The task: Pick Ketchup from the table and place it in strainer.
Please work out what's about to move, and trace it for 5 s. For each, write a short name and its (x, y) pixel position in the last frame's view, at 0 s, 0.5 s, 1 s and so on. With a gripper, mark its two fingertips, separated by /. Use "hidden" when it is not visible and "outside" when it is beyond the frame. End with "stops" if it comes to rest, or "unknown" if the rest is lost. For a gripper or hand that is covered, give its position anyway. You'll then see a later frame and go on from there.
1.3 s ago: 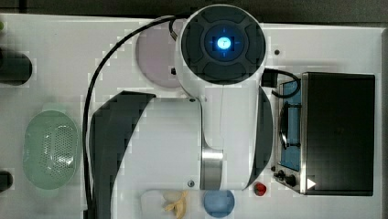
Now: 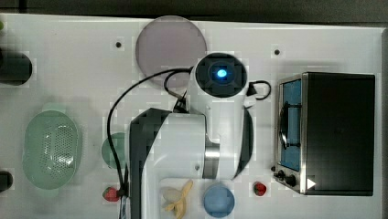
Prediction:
red ketchup bottle: hidden (190, 123) hidden hidden (188, 119) (182, 107) (155, 103) (76, 125) (48, 148) (58, 149) hidden
gripper: (218, 130)/(188, 117) (212, 128)/(183, 128) (212, 124)/(186, 127) (204, 134)/(181, 138) (202, 130)/(185, 133) (209, 129)/(188, 132) (169, 106)/(141, 108) (75, 141)/(50, 143) (45, 163)/(13, 161) (68, 161)/(38, 153) (122, 137)/(90, 114)

